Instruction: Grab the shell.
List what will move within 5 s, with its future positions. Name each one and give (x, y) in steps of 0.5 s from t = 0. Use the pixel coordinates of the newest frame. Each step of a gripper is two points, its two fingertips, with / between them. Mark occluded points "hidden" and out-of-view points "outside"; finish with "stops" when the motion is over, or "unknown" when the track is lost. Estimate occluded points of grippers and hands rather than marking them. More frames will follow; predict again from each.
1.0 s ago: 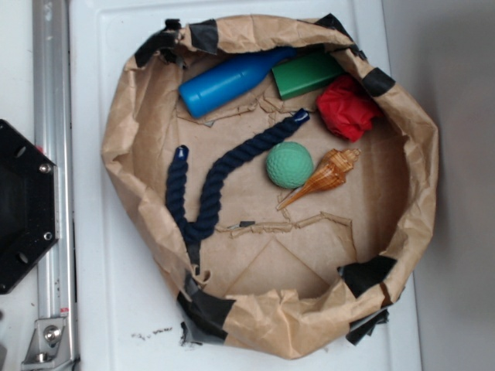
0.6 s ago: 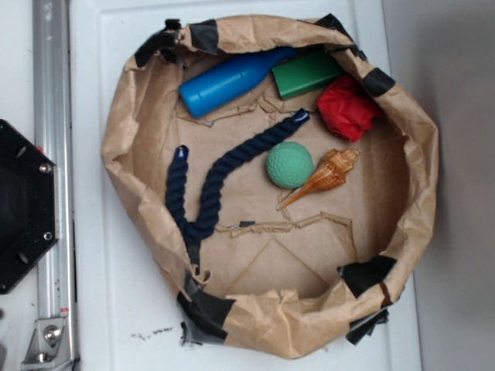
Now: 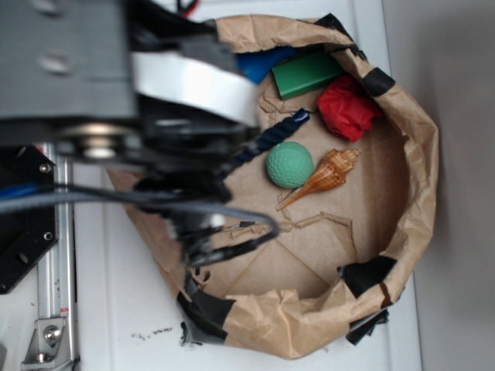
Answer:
green dimpled ball: (289, 165) (289, 165) (289, 165) (289, 165) hidden hidden hidden (272, 163) (266, 164) (266, 165) (273, 163)
black robot gripper: (193, 189)/(197, 85) (280, 180)/(278, 88) (316, 189)/(311, 104) (325, 195)/(324, 122) (319, 202)/(325, 151) (304, 192)/(318, 131) (294, 201)/(317, 112) (318, 197)/(327, 118) (323, 197)/(339, 128) (326, 191)/(340, 150) (329, 189)/(346, 151)

